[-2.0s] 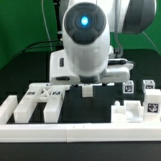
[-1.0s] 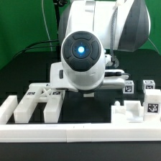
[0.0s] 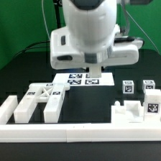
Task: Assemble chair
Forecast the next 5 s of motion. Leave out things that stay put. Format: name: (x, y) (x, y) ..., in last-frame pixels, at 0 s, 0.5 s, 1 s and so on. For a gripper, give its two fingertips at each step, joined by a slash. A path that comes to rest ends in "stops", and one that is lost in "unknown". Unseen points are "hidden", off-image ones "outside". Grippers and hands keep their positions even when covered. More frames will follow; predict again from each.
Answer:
white chair leg: (95, 71) (101, 72) (107, 75) (113, 85) (116, 92) (117, 96) (119, 98) (121, 101) (122, 103) stops
gripper: (89, 70)/(100, 69) (92, 73)/(103, 72) (102, 69)/(116, 68) (105, 79)/(119, 78) (107, 84)/(121, 84) (108, 87)/(122, 86) (111, 90)/(125, 89) (114, 95)/(127, 94) (116, 98)/(129, 97) (109, 99)/(136, 97) (107, 96)/(138, 94)

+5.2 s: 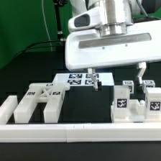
white chair leg: (122, 103) (122, 103) (123, 103) (121, 104) (121, 104) (121, 105) (121, 105) (121, 105) (118, 105) (121, 106) (123, 106)
gripper: (103, 90)/(135, 87) (106, 98)/(137, 94) (114, 98)/(135, 95) (115, 97)/(129, 97) (117, 98)/(123, 100) (109, 100)/(130, 102) (107, 102)/(138, 101) (103, 104)/(133, 99) (112, 102)/(125, 101) (115, 101)/(123, 103) (120, 100)/(124, 104)

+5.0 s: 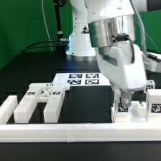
gripper: (120, 100)/(124, 104) (108, 98)/(134, 102) (106, 101)/(138, 99) (114, 100)/(130, 101) (118, 100)/(128, 103) (123, 99)/(127, 104) (114, 98)/(138, 103) (107, 101)/(138, 101) (111, 101)/(130, 101) (115, 100)/(126, 102) (121, 98)/(124, 102)

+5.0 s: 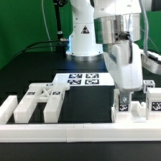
gripper: (121, 98)/(124, 102) (114, 96)/(127, 103) (110, 94)/(133, 100) (110, 89)/(136, 93) (111, 88)/(138, 91) (109, 84)/(138, 86) (107, 85)/(136, 85) (93, 102)/(122, 103) (103, 115)/(132, 116) (110, 116)/(123, 116) (112, 116)/(114, 116)

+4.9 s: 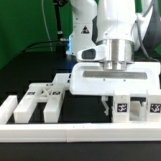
white chair leg: (122, 106) (122, 106) (102, 92) (102, 85) (91, 90) (84, 96) (82, 103) (83, 107) stops
white chair seat: (135, 116) (135, 116) (115, 102) (116, 87) (105, 81) (98, 80) (97, 87) (97, 90) stops
white chair leg: (154, 106) (154, 106) (133, 94) (133, 85) (121, 89) (113, 93) (110, 102) (111, 107) stops
gripper: (112, 116)/(114, 116) (112, 116)/(114, 116) (93, 97)/(94, 97) (94, 84)/(96, 84) (84, 77)/(85, 77) (81, 81)/(82, 80) (76, 87)/(77, 87) (78, 91)/(79, 91) (78, 92)/(79, 91) (68, 92)/(89, 91) (66, 92)/(90, 91)

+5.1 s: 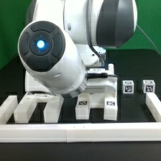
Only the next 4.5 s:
white chair leg: (83, 107) (83, 107) (83, 107) (83, 107) (83, 107) (83, 107) (83, 107) (84, 107) (86, 108) (86, 109)
white chair seat: (97, 90) (97, 90) (97, 90) (97, 90) (97, 90) (97, 90) (98, 89) (99, 90) (100, 91) (101, 91)
white chair leg: (110, 108) (110, 108) (110, 108) (110, 108) (110, 108) (110, 108) (111, 108) (112, 108) (114, 109) (114, 109)
gripper: (66, 92)/(90, 91) (61, 91)/(86, 90) (50, 82)/(78, 79) (32, 72)/(59, 68) (29, 85)/(55, 83) (37, 91)/(62, 91) (39, 97)/(64, 98) (39, 102)/(64, 103) (41, 104)/(64, 104) (47, 104)/(57, 104)

